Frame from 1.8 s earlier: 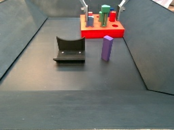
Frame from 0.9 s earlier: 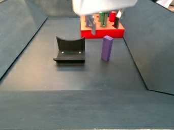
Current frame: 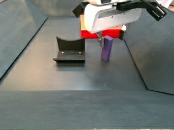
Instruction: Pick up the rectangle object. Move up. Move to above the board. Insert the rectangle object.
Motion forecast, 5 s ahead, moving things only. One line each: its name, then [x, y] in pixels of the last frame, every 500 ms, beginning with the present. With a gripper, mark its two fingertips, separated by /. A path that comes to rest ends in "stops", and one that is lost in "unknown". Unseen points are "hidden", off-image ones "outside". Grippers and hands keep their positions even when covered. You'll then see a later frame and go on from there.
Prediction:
purple rectangular block: [107, 48] [109, 47] [111, 45] [112, 47] [114, 36] [112, 24] [112, 9] hidden hidden hidden hidden
gripper: [103, 46]/[120, 40] [108, 44]/[116, 42] [109, 43]/[117, 40] [110, 44]/[118, 42] [112, 33]/[120, 31] [111, 20]/[120, 18] outside outside outside outside outside

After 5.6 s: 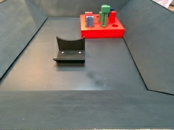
purple rectangular block: hidden hidden [100, 0] [98, 0] [95, 1] [92, 1] [91, 4] [90, 6] [89, 6] stops
gripper: outside outside outside outside outside outside outside outside/[88, 2] [87, 0]/[87, 3] stops

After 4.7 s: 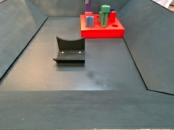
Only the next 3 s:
purple rectangular block: [88, 7] [88, 7] [88, 8] [87, 8] [88, 9] [89, 11] [90, 14]
gripper: [86, 1]/[86, 3] [86, 1]/[87, 3] [85, 2]/[86, 4] [84, 2]/[85, 5] [86, 3]/[86, 5] [87, 7]/[88, 9] [88, 10]/[89, 12]

